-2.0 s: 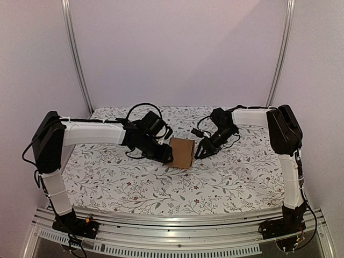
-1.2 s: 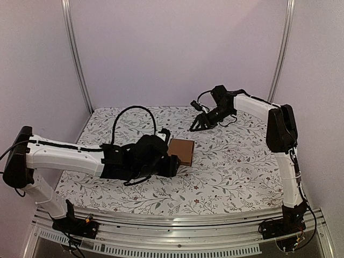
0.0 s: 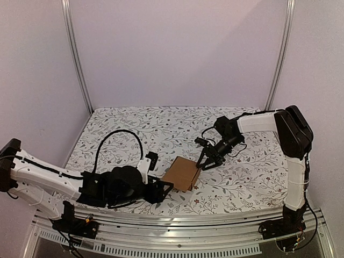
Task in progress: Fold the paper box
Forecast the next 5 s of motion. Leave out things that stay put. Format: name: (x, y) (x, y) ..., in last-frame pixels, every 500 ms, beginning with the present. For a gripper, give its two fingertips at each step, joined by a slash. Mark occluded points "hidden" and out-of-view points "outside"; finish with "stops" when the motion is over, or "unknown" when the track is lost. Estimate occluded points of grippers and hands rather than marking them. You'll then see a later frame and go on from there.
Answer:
brown cardboard box: (182, 174) (185, 171) (188, 169) (190, 169) (191, 169) (188, 169) (185, 169) stops
robot's left gripper: (160, 180)/(173, 185) (162, 182)/(176, 183) (165, 173)/(177, 176) (177, 180)/(189, 189) (180, 178)/(187, 183) (179, 184)/(187, 191) (181, 184)/(187, 187) (180, 187)/(184, 190) (175, 192)/(183, 201) (172, 155)/(183, 169) (174, 174)/(179, 187)
robot's right gripper: (198, 166)/(203, 169) (200, 165)/(205, 167) (201, 164)/(207, 164) (198, 160)/(204, 161) (198, 164)/(204, 165) stops

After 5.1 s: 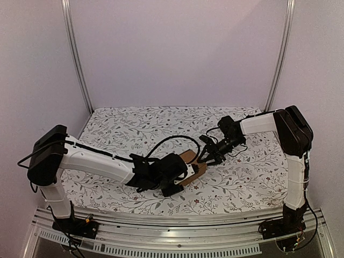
robot's left gripper: (175, 175)/(180, 187) (179, 169)/(186, 184) (181, 169)/(187, 184) (179, 168)/(183, 182) (178, 168)/(183, 182) (182, 168)/(187, 181) (179, 150)/(189, 165) (155, 151)/(167, 157) (164, 163)/(173, 167) (163, 164)/(173, 167) (166, 165)/(173, 167)

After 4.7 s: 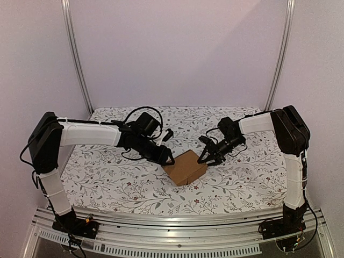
robot's left gripper: (165, 161)/(174, 163) (165, 166)/(173, 167) (169, 166)/(176, 168) (168, 167)/(175, 168) (168, 169)/(175, 170) (170, 166)/(176, 165) (154, 155)/(169, 157) (139, 148)/(158, 151) (134, 149)/(153, 149) (126, 152)/(145, 151) (135, 166)/(151, 166)
robot's right gripper: (199, 163)/(203, 166) (199, 163)/(203, 166) (200, 163)/(204, 166) (200, 163)/(204, 166) (200, 163)/(204, 166) (200, 163)/(204, 166) (201, 163)/(206, 166) (209, 162)/(215, 161) (220, 173)/(224, 167) (205, 160)/(210, 155) (206, 158)/(212, 153)

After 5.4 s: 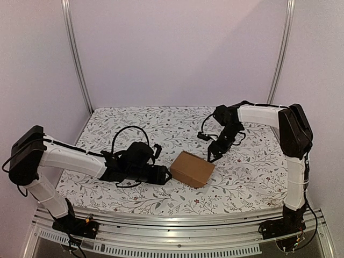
robot's left gripper: (159, 175)/(171, 177) (170, 167)/(181, 169) (163, 163)/(176, 165) (164, 164)/(177, 165) (171, 177)/(181, 177) (163, 168)/(176, 170) (169, 166)/(180, 167) (174, 167)/(183, 166) (173, 171)/(182, 170) (174, 169)/(182, 168) (170, 170)/(179, 170)
robot's right gripper: (209, 162)/(215, 157) (214, 170)/(219, 165) (213, 162)/(218, 157) (202, 158)/(207, 154) (201, 163)/(206, 161) (200, 163)/(206, 162) stops

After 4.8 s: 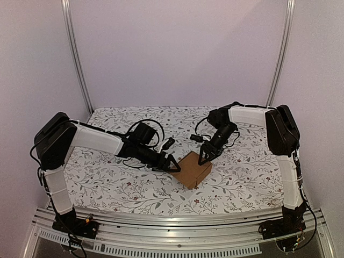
brown cardboard box: (191, 170) (191, 170) (191, 170) (191, 170) (191, 170) (193, 170) (193, 170) (192, 170) (198, 169) stops
robot's left gripper: (171, 170)/(179, 170) (170, 170)/(178, 169) (171, 172)/(178, 172) (170, 171)/(178, 171) (171, 171)/(178, 171) (172, 170)/(180, 171) (162, 158)/(171, 161) (173, 182)/(176, 183) (187, 178)/(190, 179) (185, 181)/(189, 183) (193, 190)/(195, 193)

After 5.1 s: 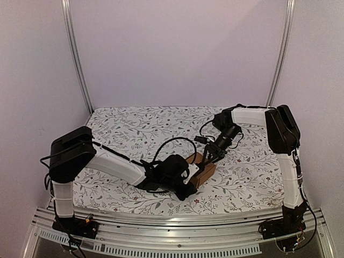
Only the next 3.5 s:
robot's left gripper: (194, 190)/(196, 192) (202, 187)/(202, 187) (195, 187)/(198, 189) (172, 180)/(172, 180) (177, 181)/(177, 181) (183, 172)/(183, 172) (157, 155)/(169, 162) (125, 121)/(146, 127)
robot's right gripper: (203, 165)/(207, 166) (204, 164)/(208, 165) (202, 163)/(207, 164) (203, 165)/(207, 167) (203, 165)/(207, 167) (205, 166)/(210, 168) (217, 149)/(225, 152) (243, 120)/(257, 113)

